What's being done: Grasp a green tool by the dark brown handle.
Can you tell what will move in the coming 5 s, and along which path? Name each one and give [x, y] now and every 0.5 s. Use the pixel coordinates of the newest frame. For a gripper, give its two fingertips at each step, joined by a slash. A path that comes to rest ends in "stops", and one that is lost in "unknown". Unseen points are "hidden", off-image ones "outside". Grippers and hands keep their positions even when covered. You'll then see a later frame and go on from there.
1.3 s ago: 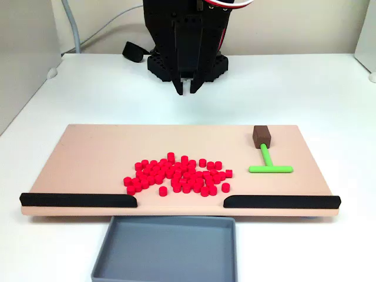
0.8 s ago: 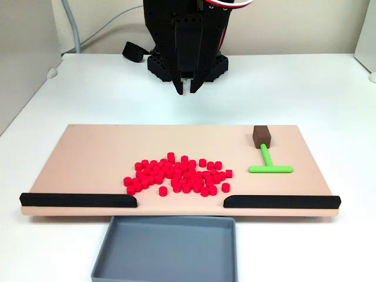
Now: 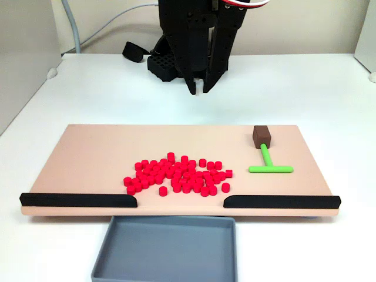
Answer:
gripper: [195, 94]/[195, 94] [209, 92]/[210, 92] [229, 102]/[229, 102] [249, 107]/[250, 107] [249, 114]/[271, 113] [250, 122]/[274, 122] [250, 123]/[276, 123] [245, 131]/[271, 132] [245, 137]/[269, 138] [249, 138]/[269, 139] [251, 138]/[267, 138]

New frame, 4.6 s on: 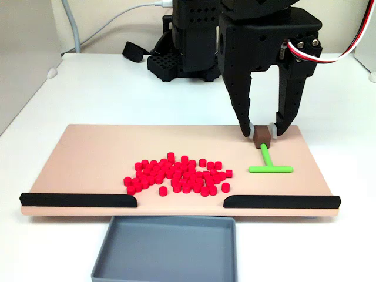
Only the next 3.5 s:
green T-shaped tool with brown handle: [266, 152] [268, 152] [266, 151] [260, 144] [224, 112] [186, 99] [162, 99] [161, 99]
gripper: [250, 138]/[269, 138] [251, 138]/[266, 138] [251, 137]/[261, 137] [253, 132]/[262, 132] [211, 93]/[221, 93] [170, 90]/[181, 89] [154, 89]/[164, 89] [164, 89]/[174, 89]

